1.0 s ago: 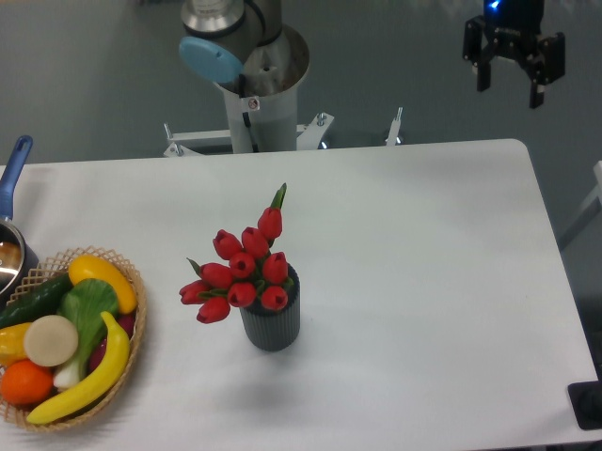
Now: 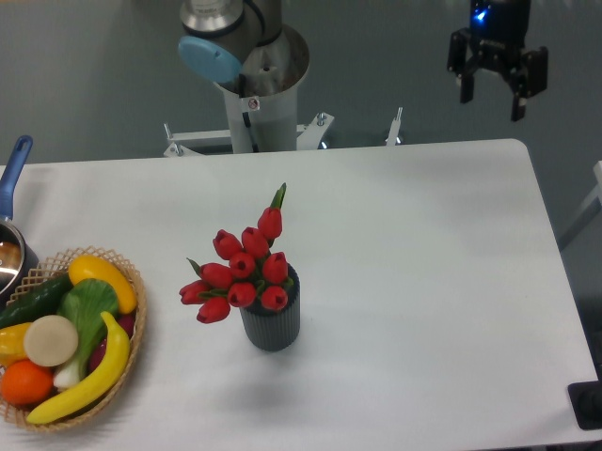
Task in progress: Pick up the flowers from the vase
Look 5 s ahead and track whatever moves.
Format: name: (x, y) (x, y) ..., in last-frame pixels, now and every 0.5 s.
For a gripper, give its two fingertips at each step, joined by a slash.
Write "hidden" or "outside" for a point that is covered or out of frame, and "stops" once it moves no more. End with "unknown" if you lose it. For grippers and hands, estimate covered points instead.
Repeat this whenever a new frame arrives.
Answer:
gripper: (519, 115)/(470, 99) (493, 131)/(440, 118) (475, 147)/(416, 136) (464, 154)/(404, 142) (420, 182)/(363, 164) (372, 225)/(319, 197) (333, 256)/(288, 223) (309, 264)/(266, 228) (300, 280)/(259, 241) (288, 290)/(248, 248) (283, 296)/(244, 254)

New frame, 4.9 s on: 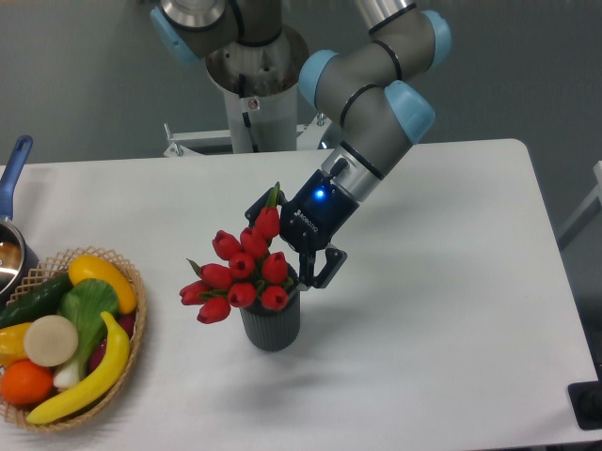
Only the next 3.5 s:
red tulip bouquet: (244, 269) (239, 273) (236, 276) (245, 272) (256, 262) (265, 235) (292, 202) (324, 194)
gripper: (283, 295)/(243, 253) (273, 296)/(247, 269) (267, 292)/(248, 272) (274, 283)/(252, 263) (283, 276)/(258, 255) (277, 251)/(250, 228) (315, 221)/(284, 197) (341, 210)/(307, 186)

